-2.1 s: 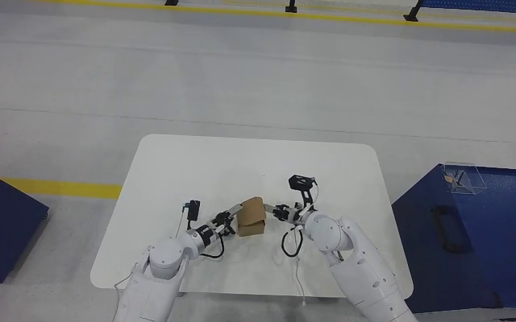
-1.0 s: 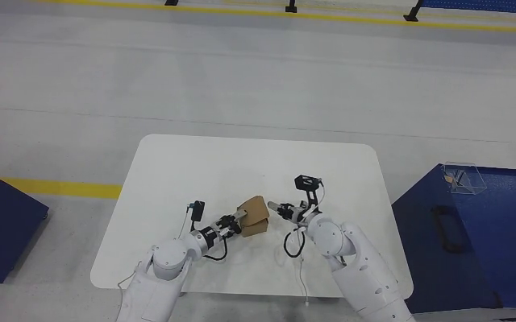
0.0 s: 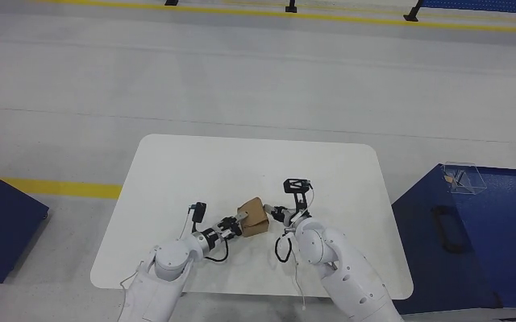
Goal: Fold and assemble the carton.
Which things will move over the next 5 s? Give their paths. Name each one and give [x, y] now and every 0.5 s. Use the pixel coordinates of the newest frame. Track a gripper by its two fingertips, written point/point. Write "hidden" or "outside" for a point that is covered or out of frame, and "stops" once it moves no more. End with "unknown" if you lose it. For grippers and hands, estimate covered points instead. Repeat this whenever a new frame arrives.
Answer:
left gripper: [248, 213]/[247, 225] [248, 213]/[247, 225] [248, 213]/[247, 225] [249, 214]/[247, 226] [249, 215]/[248, 226] [249, 215]/[248, 226] [249, 215]/[248, 226] [249, 215]/[248, 226] [248, 213]/[246, 226] [246, 209]/[243, 225] [240, 207]/[226, 218]

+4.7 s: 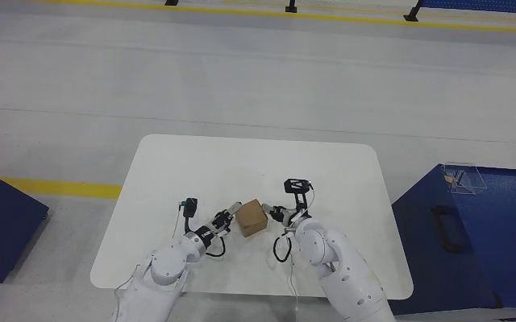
small brown cardboard carton: [252, 218] [252, 218] [252, 218] [252, 217] [252, 217] [256, 209] [258, 217] [253, 218] [247, 217] [241, 217] [241, 216]
left gripper: [240, 204]/[234, 221] [239, 208]/[221, 216] [248, 235]/[217, 200] [251, 235]/[231, 195] [255, 232]/[244, 200] [257, 217]/[246, 195] [255, 214]/[246, 212] [251, 213]/[243, 213] [248, 212]/[239, 210] [245, 212]/[235, 207] [243, 206]/[234, 202]
right gripper: [263, 204]/[263, 208] [269, 200]/[269, 204] [285, 195]/[285, 198] [288, 196]/[288, 200] [287, 200]/[287, 203] [293, 195]/[293, 198] stops

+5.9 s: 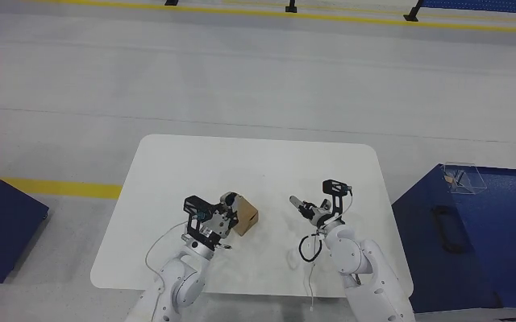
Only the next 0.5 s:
left gripper: [239, 196]/[231, 194] [254, 208]/[211, 188]

